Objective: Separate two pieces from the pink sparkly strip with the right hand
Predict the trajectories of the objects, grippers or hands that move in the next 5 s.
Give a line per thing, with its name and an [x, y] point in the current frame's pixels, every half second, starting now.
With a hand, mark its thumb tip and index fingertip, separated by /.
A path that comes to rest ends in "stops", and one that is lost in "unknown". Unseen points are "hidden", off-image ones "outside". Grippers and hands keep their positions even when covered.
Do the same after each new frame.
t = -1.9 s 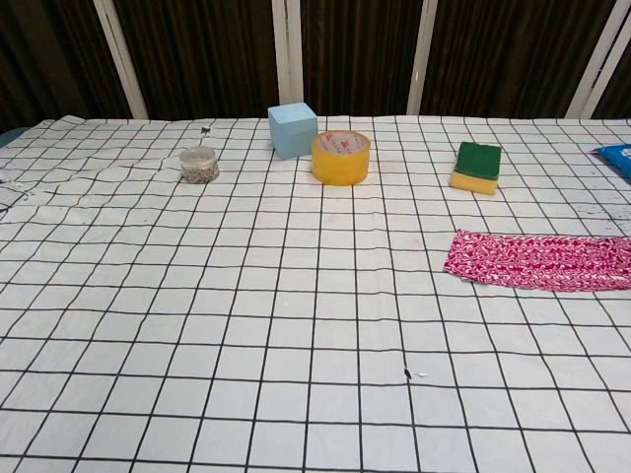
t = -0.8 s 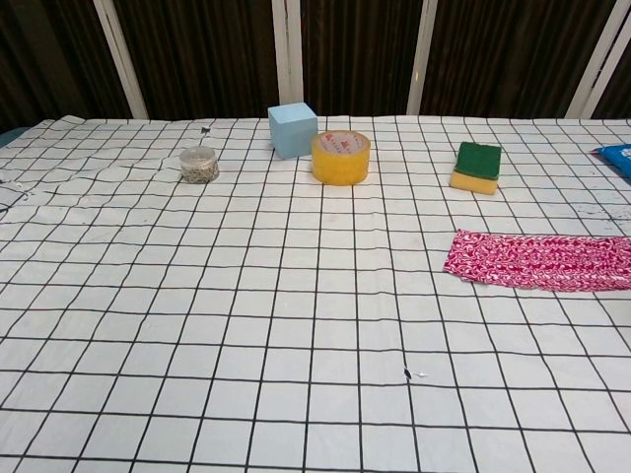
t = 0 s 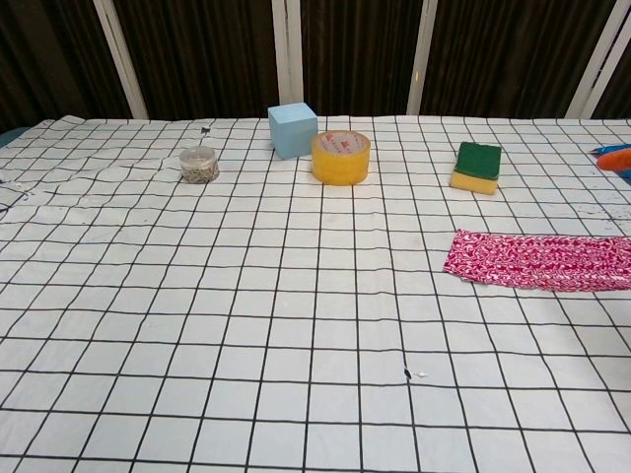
pink patterned card: [471, 256] [471, 256] [471, 256] [471, 256] [471, 256] [472, 257] [468, 263] [460, 281] [460, 311] [472, 335] [479, 343]
right robot hand: [629, 215]/[598, 163] [616, 264]/[527, 208] [554, 271]/[472, 230] [532, 275]/[457, 237] [528, 281]/[459, 252] [528, 282]/[459, 256] [526, 293]/[454, 263] [523, 316]/[445, 282] [537, 347]/[446, 312] [557, 372]/[458, 338] [564, 331]/[463, 297]

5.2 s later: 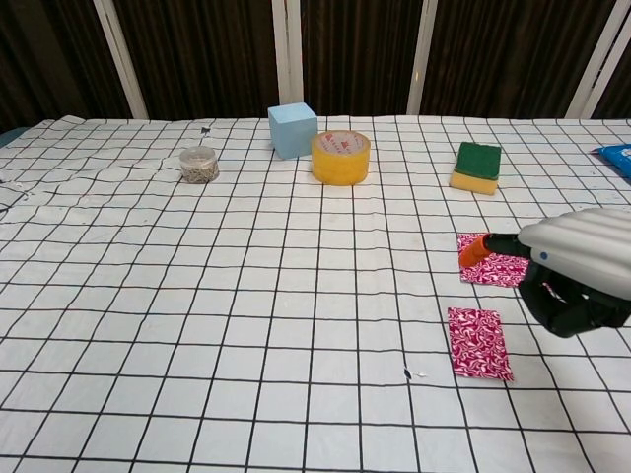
pink patterned card: [481, 259] [481, 259] [481, 259] [482, 259] [487, 258] [489, 259] [480, 261] [464, 262] [454, 263] stops
right robot hand: [562, 300]/[461, 263] [562, 276]/[482, 246] [538, 273]/[467, 250] [532, 272]/[464, 251] [538, 271]/[469, 250] [543, 272]/[475, 251] [534, 277]/[466, 255] [513, 280]/[445, 257] [498, 273]/[429, 250] [527, 263]/[458, 239] [521, 283]/[452, 260]

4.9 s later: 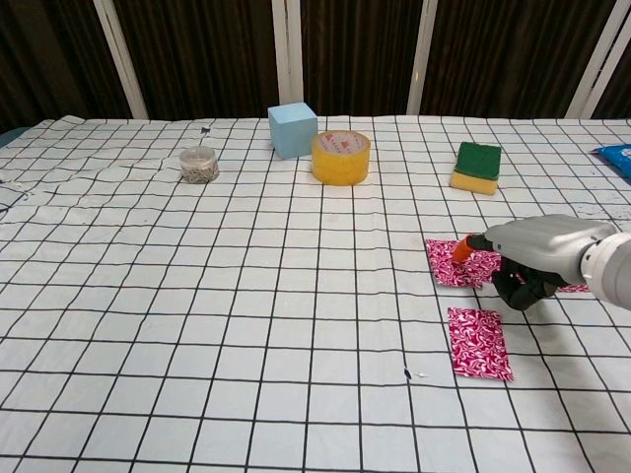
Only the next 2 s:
pink patterned card: [454, 263] [441, 265] [412, 267] stops
right robot hand: [524, 282]/[455, 259] [511, 287]/[443, 263] [478, 290]/[414, 266] [486, 257]/[415, 225] [574, 192]/[494, 137]

